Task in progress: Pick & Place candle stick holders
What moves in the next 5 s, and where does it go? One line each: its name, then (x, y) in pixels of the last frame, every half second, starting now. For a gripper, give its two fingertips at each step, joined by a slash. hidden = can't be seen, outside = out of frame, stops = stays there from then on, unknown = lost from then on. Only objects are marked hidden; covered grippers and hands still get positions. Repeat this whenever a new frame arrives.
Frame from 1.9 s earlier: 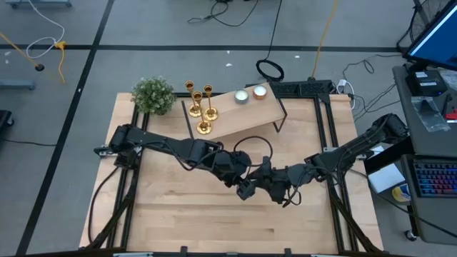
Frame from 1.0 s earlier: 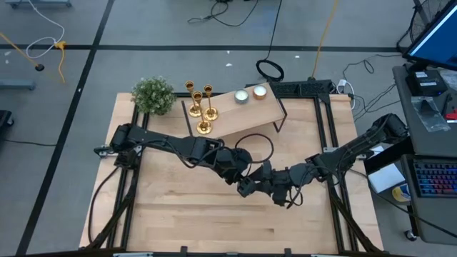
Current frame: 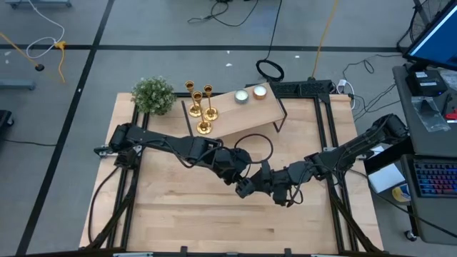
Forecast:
yellow candle in patterned tin: hidden hidden hidden hidden hidden (247, 183) (248, 177) (248, 148) (255, 115) stops
robot's left gripper: (246, 182)/(254, 191) (246, 181)/(255, 192) (246, 179)/(255, 190) (247, 179)/(255, 190) (247, 181)/(254, 192) (246, 175)/(253, 187) (245, 169)/(251, 180) (241, 163)/(249, 175) (239, 170)/(247, 185) stops
robot's right gripper: (246, 186)/(244, 181) (246, 184)/(244, 179) (246, 181)/(244, 176) (247, 181)/(244, 176) (247, 180)/(245, 175) (248, 180)/(245, 175) (249, 176)/(247, 171) (250, 149)/(249, 144) (257, 118)/(257, 112) (258, 114)/(258, 108) (258, 116)/(258, 107)

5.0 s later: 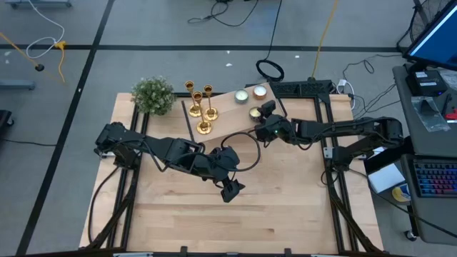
robot's left gripper: (238, 170)/(245, 186) (238, 170)/(245, 187) (239, 170)/(246, 187) (240, 170)/(247, 186) (240, 161)/(243, 180) (220, 153)/(221, 176) (218, 158)/(217, 180) (199, 155)/(196, 174) (171, 140)/(168, 158) (168, 140)/(165, 157) (172, 144)/(169, 161)
robot's right gripper: (258, 116)/(258, 107) (260, 111)/(259, 101) (274, 108)/(273, 98) (283, 132)/(286, 122) (290, 151)/(289, 143) (290, 151)/(290, 145) (291, 148)/(291, 148) (291, 148)/(291, 147) (301, 144)/(301, 143) (311, 140)/(311, 139) (311, 138)/(311, 137)

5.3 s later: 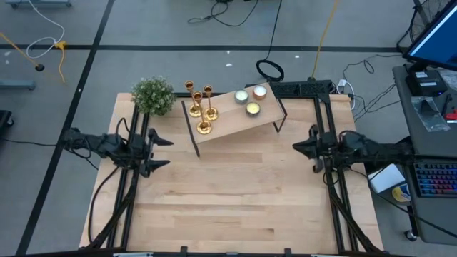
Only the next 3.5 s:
robot's right gripper: (296, 144)/(296, 143) (289, 152)/(289, 152) stops

